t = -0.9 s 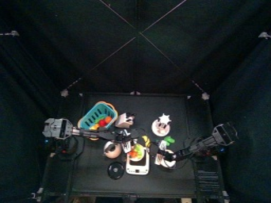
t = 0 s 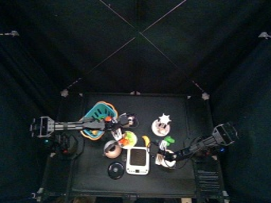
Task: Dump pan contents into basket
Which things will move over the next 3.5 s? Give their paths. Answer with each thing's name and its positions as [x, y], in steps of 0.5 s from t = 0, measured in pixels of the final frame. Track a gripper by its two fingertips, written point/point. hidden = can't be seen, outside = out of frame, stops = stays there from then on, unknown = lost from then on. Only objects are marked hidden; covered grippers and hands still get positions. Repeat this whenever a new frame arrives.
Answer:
small white pan: [128, 140] [114, 126] [101, 113] [100, 111] [102, 112] [100, 111] [97, 109] [97, 108]
green toy vegetable: [132, 140] [118, 125] [105, 111] [103, 112] [104, 115] [101, 118] [97, 123] [95, 125]
green toy vegetable: [128, 136] [114, 121] [100, 109] [99, 108] [100, 109] [98, 109] stops
orange toy food: [124, 142] [111, 128] [99, 116] [98, 114] [99, 115] [99, 114] stops
left gripper: [124, 136]/[122, 134] [109, 122]/[107, 120] [95, 111]/[93, 110] [94, 110]/[92, 110] [96, 110]/[93, 110] [94, 109]/[92, 108] [92, 108]/[90, 107] [92, 108]/[89, 107]

